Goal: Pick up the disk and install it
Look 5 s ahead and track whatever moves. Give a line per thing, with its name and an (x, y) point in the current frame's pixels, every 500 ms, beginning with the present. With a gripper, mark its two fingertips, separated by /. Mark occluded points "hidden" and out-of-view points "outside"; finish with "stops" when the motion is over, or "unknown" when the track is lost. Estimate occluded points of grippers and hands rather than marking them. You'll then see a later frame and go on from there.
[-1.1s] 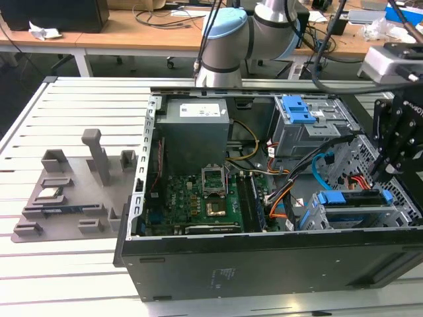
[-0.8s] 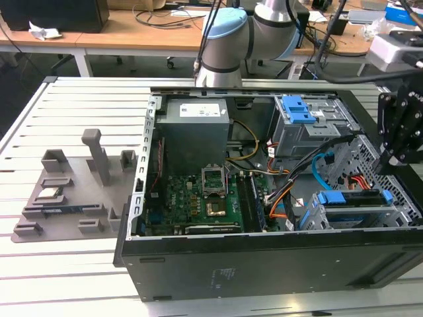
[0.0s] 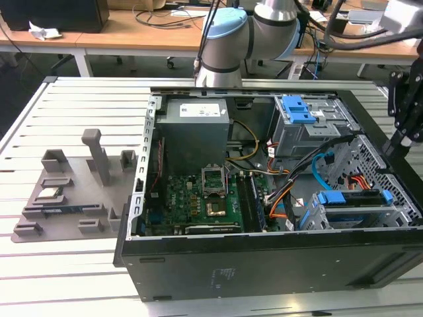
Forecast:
gripper: (392, 151)/(392, 151) (393, 149)/(393, 149) (393, 149)/(393, 149) (392, 149)/(392, 149) (369, 148)/(369, 148) (348, 149)/(349, 149) (341, 152)/(341, 152) (336, 152)/(336, 152) (333, 149)/(337, 155) (330, 147)/(338, 158) (328, 150)/(336, 161)

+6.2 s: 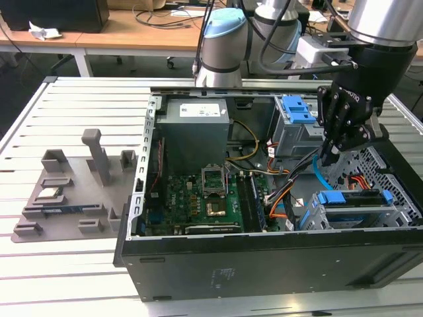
blue SATA cable: (319, 170) (320, 172) (324, 174) (329, 176) (337, 176) stops
gripper: (328, 157)/(331, 162) (330, 163)/(333, 165) (335, 171)/(337, 174) (346, 180)/(349, 183) (357, 185)/(360, 188) (363, 186)/(365, 189) stops

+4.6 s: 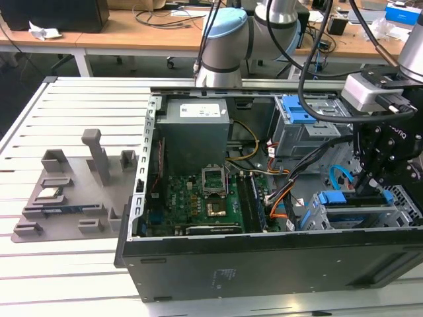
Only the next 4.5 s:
gripper: (362, 185)/(365, 188) (362, 185)/(365, 188) (361, 182)/(363, 185) (362, 185)/(365, 188) (362, 184)/(364, 187) (361, 186)/(363, 189) (361, 186)/(363, 189) (360, 187)/(363, 190) (361, 182)/(366, 189) (368, 168)/(372, 174)

